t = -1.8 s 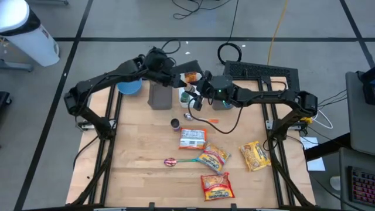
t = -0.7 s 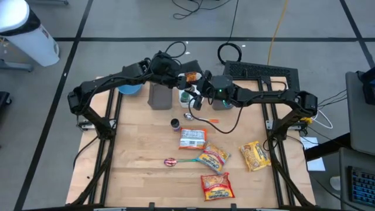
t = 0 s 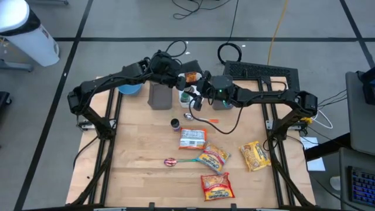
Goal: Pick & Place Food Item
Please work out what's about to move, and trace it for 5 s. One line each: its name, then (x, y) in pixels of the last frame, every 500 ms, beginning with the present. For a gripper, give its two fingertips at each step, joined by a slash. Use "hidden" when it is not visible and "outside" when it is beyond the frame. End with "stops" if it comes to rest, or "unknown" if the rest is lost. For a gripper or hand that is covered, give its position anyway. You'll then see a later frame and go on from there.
small spice jar: (190, 90) (190, 89) (190, 87) (191, 86) (191, 86) (190, 86) (185, 81) stops
robot's left gripper: (186, 84)/(190, 86) (186, 86)/(193, 89) (187, 88)/(193, 90) (188, 86)/(194, 87) (189, 85)/(193, 86) (189, 85)/(193, 87) (187, 82)/(190, 85) (177, 74)/(181, 77) (177, 79)/(181, 82) (180, 75)/(184, 79) (182, 79)/(185, 84)
robot's right gripper: (185, 90)/(187, 84) (185, 90)/(187, 84) (186, 90)/(188, 84) (186, 91)/(188, 84) (186, 92)/(188, 84) (186, 92)/(189, 83) (194, 88)/(198, 78) (201, 86)/(206, 79) (204, 89)/(208, 83) stops

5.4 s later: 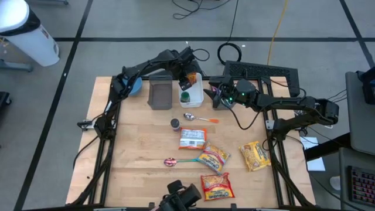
small spice jar: (184, 81) (185, 85) (185, 88) stops
robot's left gripper: (183, 80)/(186, 85) (183, 83)/(185, 88) (183, 87)/(187, 91) (183, 87)/(187, 91) (183, 86)/(188, 92) (182, 78)/(187, 84) (181, 65)/(185, 70) (172, 69)/(174, 74) (156, 90)/(157, 94) (146, 117)/(145, 119) (143, 141)/(143, 142)
robot's right gripper: (204, 89)/(209, 83) (205, 91)/(209, 86) (205, 91)/(209, 86) (205, 91)/(209, 86) (205, 91)/(209, 86) (205, 91)/(209, 86) (205, 90)/(209, 85) (205, 89)/(209, 85) (206, 87)/(210, 84) (200, 91)/(203, 88) (186, 110)/(189, 107)

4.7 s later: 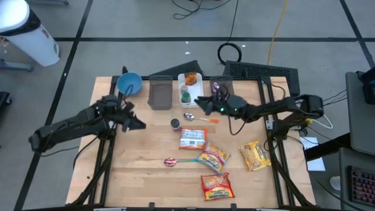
robot's left gripper: (146, 127)/(146, 129) (144, 144)/(144, 144) (154, 150)/(155, 150) (161, 165)/(164, 165) (163, 167)/(166, 167) (163, 162)/(168, 162) (163, 162)/(167, 163) (162, 162)/(166, 162) (163, 160)/(167, 160) (164, 164)/(168, 164) (165, 164)/(168, 164)
robot's right gripper: (194, 100)/(197, 98) (185, 114)/(188, 110) (190, 128)/(191, 120) (193, 136)/(193, 127) stops

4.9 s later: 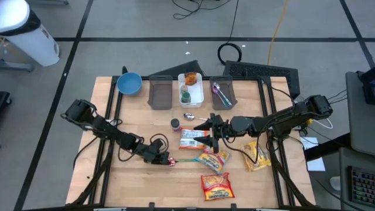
large iridescent spoon: (180, 161) (179, 160) (177, 160) (168, 150) (173, 132) (180, 131) (185, 131) stops
robot's left gripper: (165, 165)/(169, 165) (167, 163)/(168, 163) (162, 161)/(162, 161) (152, 150)/(152, 150) (156, 130)/(157, 130) (166, 123)/(167, 123) (171, 122)/(171, 122) (169, 120)/(169, 121) (170, 120)/(170, 121) (170, 118)/(170, 120) (170, 117)/(172, 122)
robot's right gripper: (194, 139)/(194, 130) (194, 139)/(194, 130) (194, 140)/(194, 131) (196, 138)/(195, 129) (194, 136)/(192, 129) (189, 141)/(187, 134) (188, 138)/(188, 130) (188, 136)/(188, 132) stops

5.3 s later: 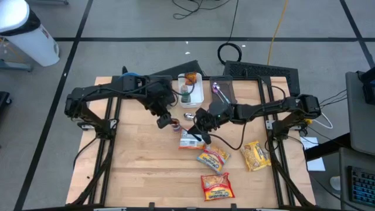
large iridescent spoon: (185, 130) (185, 123) (188, 112) (195, 96) (205, 77) (213, 78) (218, 83) (221, 89) (221, 93) (220, 94) (219, 91)
robot's left gripper: (169, 116)/(172, 123) (157, 97)/(161, 104) (158, 99)/(162, 107) (163, 103)/(165, 109) (159, 90)/(163, 96) (163, 83)/(167, 89) (171, 85)/(175, 90) stops
robot's right gripper: (188, 132)/(188, 132) (189, 127)/(189, 127) (192, 118)/(192, 118) (199, 95)/(199, 95) (206, 79)/(206, 79) (216, 85)/(216, 85) (223, 87)/(223, 87) (226, 96)/(226, 96) (224, 99)/(224, 99) (220, 99)/(220, 99) (221, 93)/(221, 93)

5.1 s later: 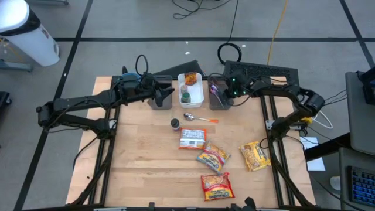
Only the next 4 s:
robot's left gripper: (172, 85)/(175, 89) (172, 85)/(175, 90) (172, 86)/(175, 90) (169, 84)/(172, 89) (153, 79)/(156, 84) (150, 82)/(153, 88) (154, 85)/(153, 90) (166, 94)/(161, 98) (179, 103)/(177, 107)
robot's right gripper: (221, 95)/(221, 95) (221, 96)/(222, 96) (221, 96)/(222, 95) (214, 91)/(217, 89) (213, 76)/(215, 76) (211, 75)/(212, 72) (209, 101)/(208, 94) (204, 115)/(203, 105) (203, 123)/(202, 114)

